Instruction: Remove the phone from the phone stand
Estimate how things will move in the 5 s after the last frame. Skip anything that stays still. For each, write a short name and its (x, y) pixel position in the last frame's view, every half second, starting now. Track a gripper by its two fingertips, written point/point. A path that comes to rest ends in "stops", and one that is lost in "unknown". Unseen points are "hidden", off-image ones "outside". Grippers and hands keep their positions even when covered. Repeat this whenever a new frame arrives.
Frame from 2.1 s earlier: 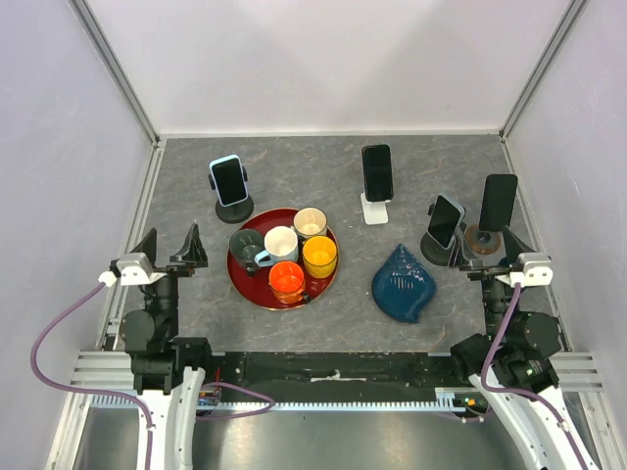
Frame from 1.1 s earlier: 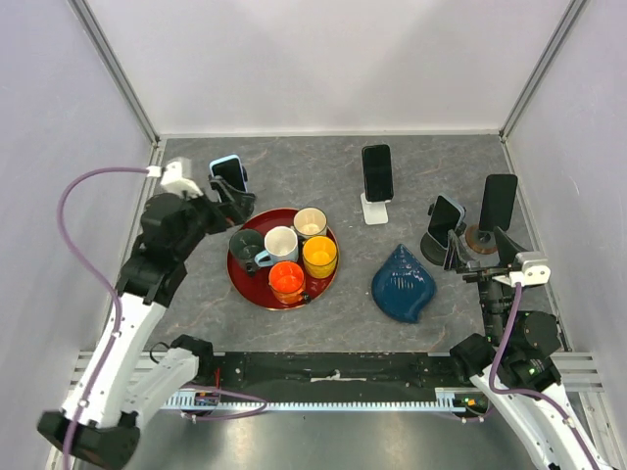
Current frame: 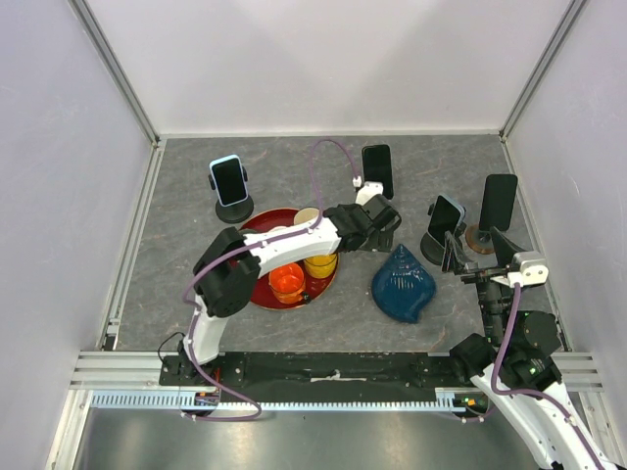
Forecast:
round red tray: (283, 258) (283, 258) (277, 258) (256, 261) (221, 267) (182, 269) (167, 269) stops
dark green mug: (247, 249) (247, 249) (247, 249) hidden hidden (138, 258) (125, 258) (120, 258) stops
light blue mug with white inside: (280, 246) (280, 246) (273, 245) (247, 246) (210, 251) (169, 255) (155, 255) (149, 255) stops
cream mug: (310, 225) (310, 225) (303, 225) (280, 227) (245, 232) (205, 234) (192, 234) stops
yellow mug: (319, 257) (318, 258) (309, 259) (283, 262) (248, 268) (215, 270) hidden hidden (188, 267) stops
orange mug: (287, 282) (287, 282) (281, 282) (257, 285) (222, 292) (182, 295) (164, 293) stops
robot's left gripper: (351, 239)/(383, 243) (348, 253)/(378, 258) (342, 255)/(373, 259) (314, 256)/(344, 254) (277, 266)/(307, 260) (232, 273)/(261, 260) (222, 275)/(248, 258) (216, 269)/(243, 252) (209, 214)/(239, 198) (210, 174)/(244, 163) (207, 169)/(238, 158)

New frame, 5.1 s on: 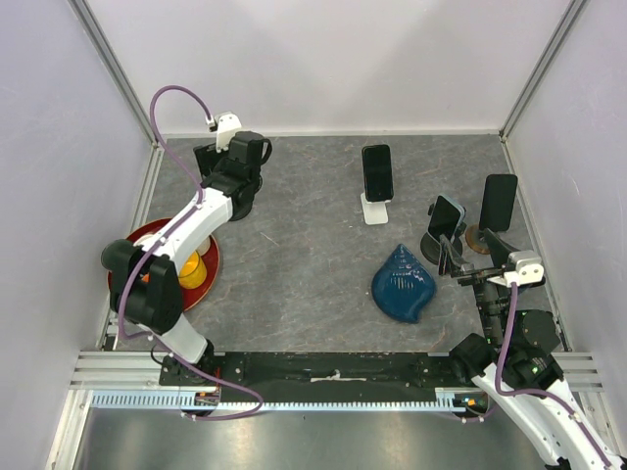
phone in light blue case: hidden hidden hidden hidden (256, 194) (283, 227) (295, 253) (302, 261) stops
black clamp phone stand with round base: (231, 195) (231, 195) (231, 195) (236, 194) (263, 209) (294, 242) (306, 265) (316, 276) stops
robot's left gripper: (206, 170)/(237, 159) (206, 168)/(236, 158) (206, 168)/(235, 158) (210, 167)/(237, 159) (242, 173)/(271, 173) (271, 206)/(296, 218) (299, 233)/(313, 257) (307, 241)/(316, 268) stops
robot's right gripper: (441, 234)/(481, 227) (440, 235)/(481, 228) (440, 234)/(481, 228) (444, 234)/(485, 227) (447, 233)/(490, 225) (386, 231)/(418, 211) (344, 232)/(369, 209) (327, 257)/(343, 230) (317, 274)/(322, 249) (309, 274)/(312, 252) (310, 271)/(311, 258)

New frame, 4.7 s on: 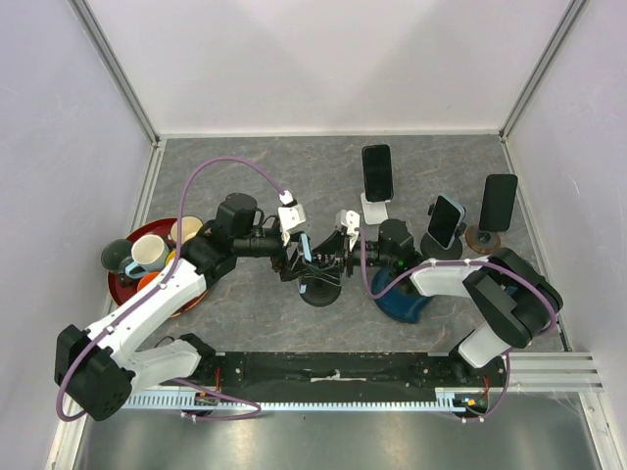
robot's left gripper: (311, 242)/(318, 269) (311, 242)/(319, 269) (303, 240)/(320, 265) (293, 224)/(323, 241) (306, 228)/(332, 239) (309, 235)/(324, 241) (309, 238)/(321, 242) (307, 233)/(320, 237) (311, 236)/(315, 237) stops
robot's right gripper: (309, 274)/(312, 253) (309, 271)/(311, 260) (310, 272)/(313, 261) (316, 261)/(322, 251) stops

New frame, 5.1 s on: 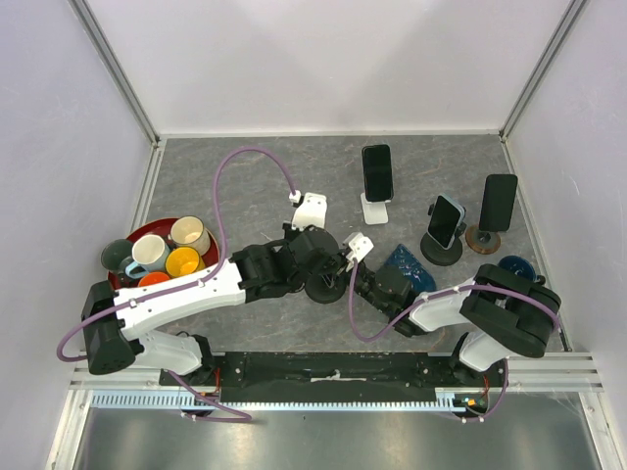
phone in light blue case: hidden hidden hidden (299, 204) (293, 198) (272, 210) (273, 218) (284, 224) (286, 230) (285, 234) (281, 243)
black clamp phone stand with round base: (324, 271) (323, 270) (328, 263) stops
robot's left gripper: (308, 240)/(312, 241) (304, 236)/(307, 236) (314, 220)/(317, 220) (302, 200)/(305, 200) (292, 187)/(296, 187) (266, 200)/(269, 200) (268, 211)/(271, 211) (276, 214)/(279, 214) (279, 221)/(281, 220) (275, 226)/(278, 225) (253, 215)/(278, 210)
robot's right gripper: (314, 257)/(322, 250) (314, 257)/(322, 249) (321, 248)/(329, 241) (321, 245)/(330, 238) (321, 245)/(330, 238) (321, 259)/(346, 239) (333, 254)/(360, 229) (293, 282)/(312, 247) (279, 258)/(302, 235) (290, 244)/(292, 243) (292, 247)/(292, 247)

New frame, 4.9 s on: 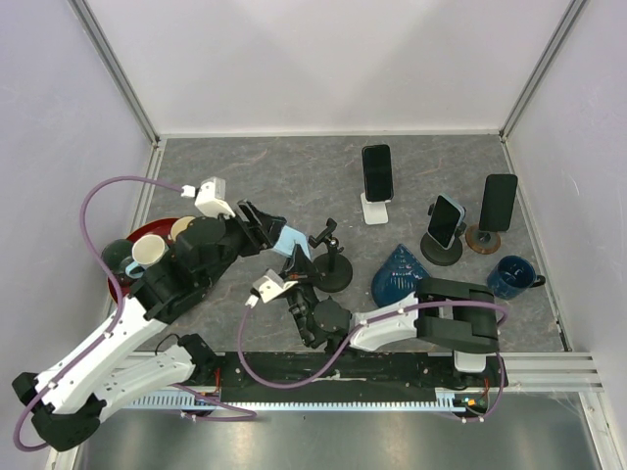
phone in light blue case: (287, 240) (264, 254) (250, 276) (255, 280) (260, 282) (264, 284) stops
robot's left gripper: (263, 223)/(283, 218) (211, 180)/(247, 181) (196, 190)/(235, 193) (189, 192)/(227, 194) (192, 191)/(228, 193) (196, 190)/(232, 192) (211, 190)/(245, 196) (256, 199)/(283, 214) (286, 206)/(307, 221) (311, 219)/(328, 230) (314, 229)/(327, 240)
robot's right gripper: (292, 245)/(293, 244) (275, 267)/(276, 266) (255, 290)/(256, 290) (261, 292)/(261, 292) (260, 292)/(264, 292) (258, 295)/(275, 294) (252, 292)/(279, 284) (276, 286)/(302, 264) (354, 255)/(390, 242) (370, 255)/(407, 245) (372, 255)/(408, 245)

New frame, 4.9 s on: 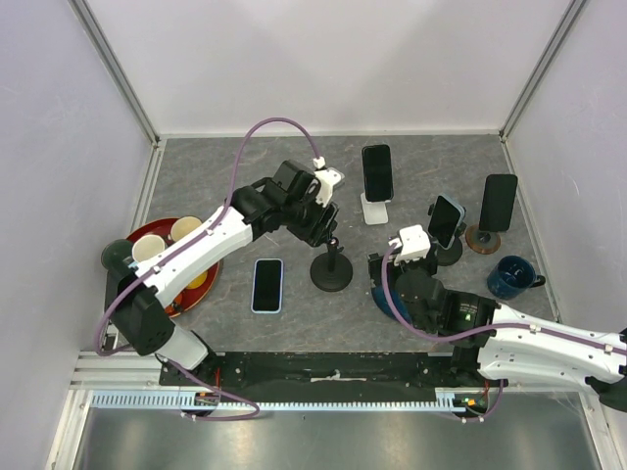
black clamp phone stand with round base: (330, 258) (332, 257) (322, 247) (262, 214) (247, 206) stops
robot's left gripper: (313, 228)/(328, 240) (318, 237)/(325, 244) (312, 230)/(319, 236) (247, 195)/(255, 197) (229, 189)/(238, 190) (217, 181)/(243, 183) (190, 187)/(222, 188) (182, 226)/(214, 225) stops
robot's right gripper: (372, 255)/(408, 245) (371, 255)/(408, 245) (372, 256)/(408, 246) (373, 255)/(410, 246) (372, 256)/(409, 246) (366, 253)/(402, 243) (360, 210)/(397, 203) (362, 173)/(394, 170) (363, 164)/(394, 161) stops

